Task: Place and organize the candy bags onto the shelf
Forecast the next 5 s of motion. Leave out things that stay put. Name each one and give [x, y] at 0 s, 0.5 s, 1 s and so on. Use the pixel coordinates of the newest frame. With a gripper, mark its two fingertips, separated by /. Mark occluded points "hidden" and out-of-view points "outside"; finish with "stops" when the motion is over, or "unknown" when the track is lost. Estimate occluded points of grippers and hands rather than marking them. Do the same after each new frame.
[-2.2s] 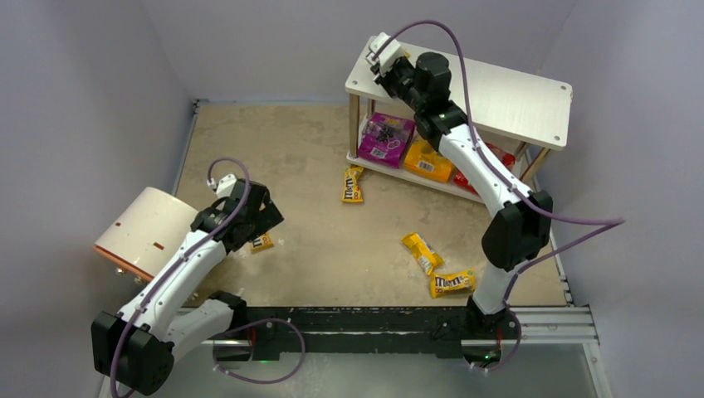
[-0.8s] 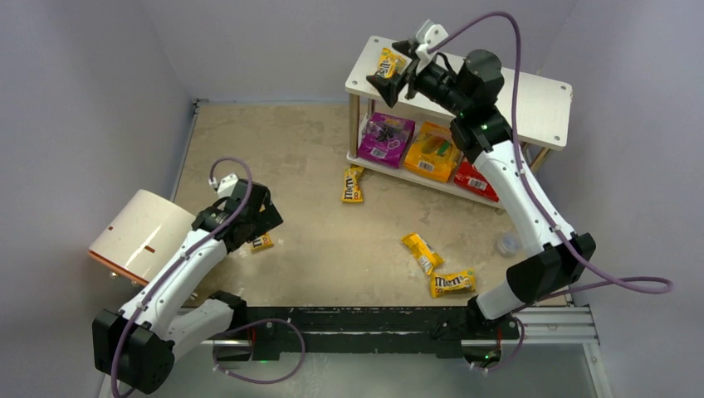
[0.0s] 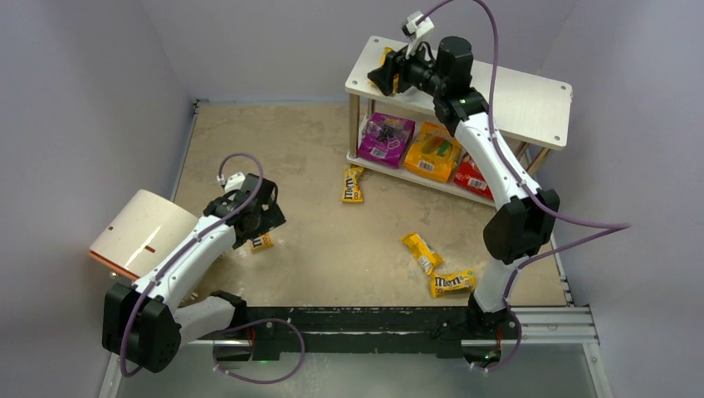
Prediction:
yellow M&M's bag: [259, 233] [259, 233] [259, 233] [259, 233] [268, 232] [287, 231] [298, 233] hidden [300, 233] [321, 218] [339, 216]
robot's left gripper: [244, 238]/[275, 222] [242, 238]/[273, 222] [242, 225]/[264, 212] [248, 230]/[263, 221] [258, 227]/[262, 225] [290, 228]/[295, 226] [299, 236]/[303, 234] [298, 237]/[303, 235] [291, 237]/[305, 232] [288, 216]/[316, 208] [307, 182]/[325, 200]
robot's right gripper: [369, 74]/[386, 63] [369, 65]/[396, 49] [414, 84]/[450, 68] [421, 126]/[453, 114] [415, 136]/[445, 123] [332, 231]/[340, 191] [296, 271]/[282, 242] [292, 259]/[279, 238] [288, 249]/[286, 246] [317, 224]/[317, 220] [341, 207]/[341, 205]

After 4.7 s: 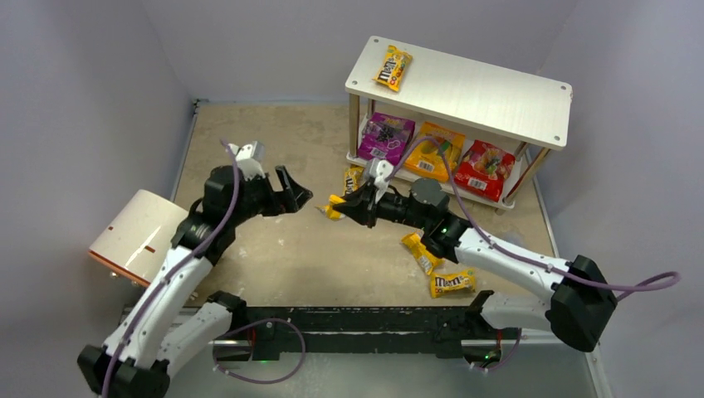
yellow M&M's bag: [336, 208] [342, 223] [342, 210] [348, 204] [383, 120] [433, 64] [428, 79] stops
robot's left gripper: [285, 195]/[311, 193] [329, 194]/[337, 221] [342, 213]/[343, 227] [347, 209]/[348, 215] [328, 190]/[342, 212] [322, 192]/[340, 211] [320, 191]/[339, 211] [319, 190]/[339, 210] [319, 190]/[339, 209] [300, 192]/[327, 201] [297, 194]/[324, 202]
robot's right gripper: [333, 205]/[335, 201] [340, 215]/[340, 212] [337, 206]/[338, 204] [346, 190]/[347, 187] [395, 77]/[399, 74] [427, 65]/[430, 62] [416, 83]/[417, 80] [409, 99]/[421, 68] [405, 107]/[425, 70] [400, 179]/[418, 159] [342, 249]/[356, 220]

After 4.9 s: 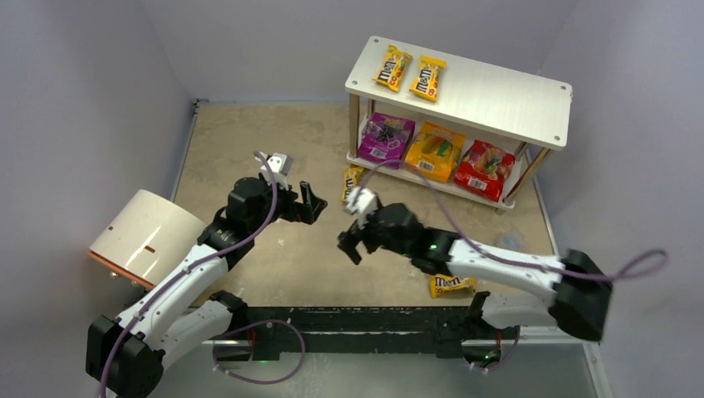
yellow M&M's bag: [353, 184] [353, 184] hidden hidden [355, 180] [374, 132] [446, 57] [447, 82] [449, 92] [448, 90] [449, 98]
robot's left gripper: [298, 194]/[326, 202] [290, 188]/[319, 196] [284, 194]/[314, 200] [286, 194]/[315, 201] [284, 193]/[314, 200] [282, 193]/[312, 200] [283, 194]/[312, 201] stops
robot's right gripper: [339, 244]/[359, 217] [350, 212]/[354, 187] [349, 207]/[349, 186] [350, 195]/[350, 188] [348, 196]/[348, 195] [369, 146]/[369, 145] [442, 75]/[442, 74] [450, 98]/[451, 94] [438, 107]/[458, 72] [445, 53]/[461, 44] [439, 86]/[449, 81]

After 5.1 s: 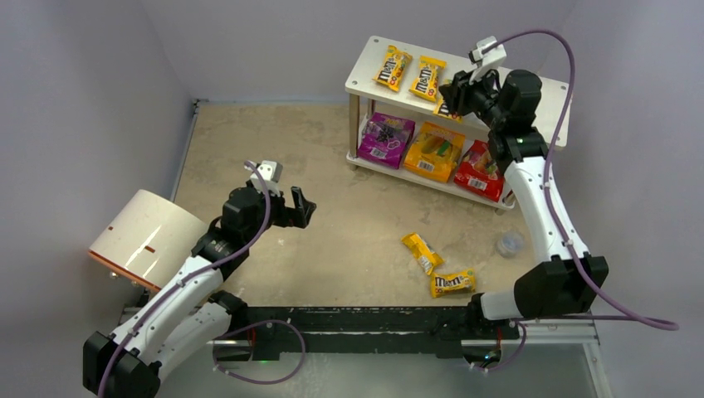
yellow M&M's bag: [422, 253] [422, 253] [422, 253] [422, 253] [422, 253] [423, 253] [425, 252] [425, 252] [393, 244] [357, 236] [345, 236]
robot's left gripper: [285, 198]/[314, 204] [285, 198]/[314, 204] [285, 198]/[314, 204] [286, 198]/[315, 204] [287, 199]/[316, 205] [290, 200]/[319, 206] [291, 199]/[319, 206] [291, 200]/[320, 207] [292, 200]/[320, 207] [333, 216]/[342, 238] [343, 223]/[342, 250]
robot's right gripper: [441, 87]/[452, 81] [447, 73]/[460, 69] [439, 75]/[457, 65] [435, 66]/[475, 44] [358, 208]/[382, 194] [393, 246]/[419, 243] [400, 250]/[422, 247] [407, 240]/[426, 238] [409, 223]/[412, 223] [351, 226]/[351, 225] [340, 228]/[339, 226]

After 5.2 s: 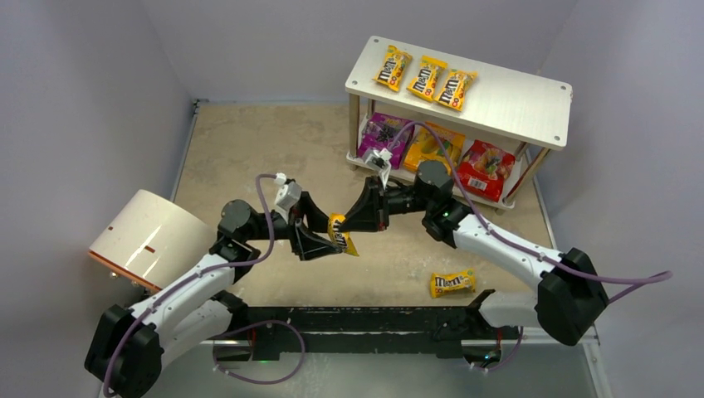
yellow M&M's bag: [341, 235] [341, 224] [343, 230] [343, 229] [343, 229] [346, 224] [356, 217] [365, 216] [383, 199] [447, 111] [511, 48]
robot's left gripper: [344, 230]/[342, 247] [342, 225]/[342, 230] [343, 232]/[344, 235] [343, 228]/[345, 231] [344, 231]/[344, 234] [344, 232]/[344, 235] [360, 218]/[361, 223] [368, 217]/[368, 222] [349, 180]/[360, 213] [290, 154]/[321, 180] [296, 158]/[327, 181]
robot's right gripper: [338, 227]/[338, 225] [340, 213]/[341, 210] [348, 207]/[361, 179] [338, 218]/[345, 203] [345, 220]/[346, 217] [357, 202]/[373, 180] [360, 213]/[376, 194] [366, 212]/[370, 206] [383, 194]/[383, 194] [456, 80]/[456, 80] [526, 45]/[526, 45]

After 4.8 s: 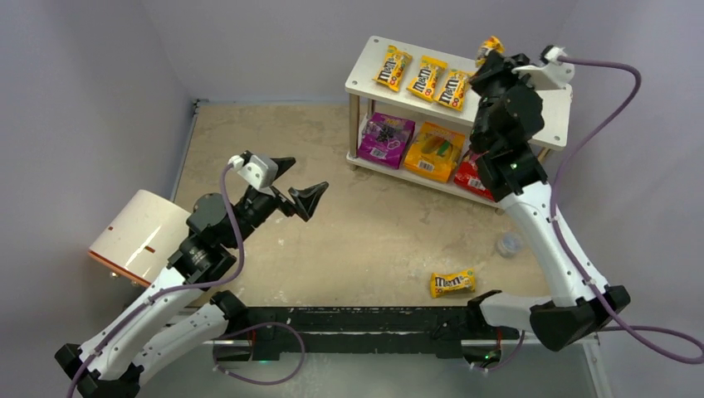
yellow M&M's bag: [489, 52] [520, 59] [503, 86] [498, 99] [503, 104] [503, 104] [500, 102] [497, 100] [493, 99] [493, 104] [487, 103]
robot's left gripper: [296, 158]/[327, 181] [300, 159]/[330, 181] [299, 158]/[330, 181] [298, 158]/[330, 179] [302, 159]/[333, 180] [305, 161]/[335, 183] stops
robot's right gripper: [495, 50]/[495, 50] [536, 57]/[537, 57] [511, 86]/[512, 87] [496, 80]/[515, 103] [496, 69]/[540, 80] [488, 80]/[522, 77] [503, 94]/[529, 94] [496, 97]/[508, 100] [494, 97]/[499, 100] [499, 91]/[507, 101] [495, 91]/[503, 100]

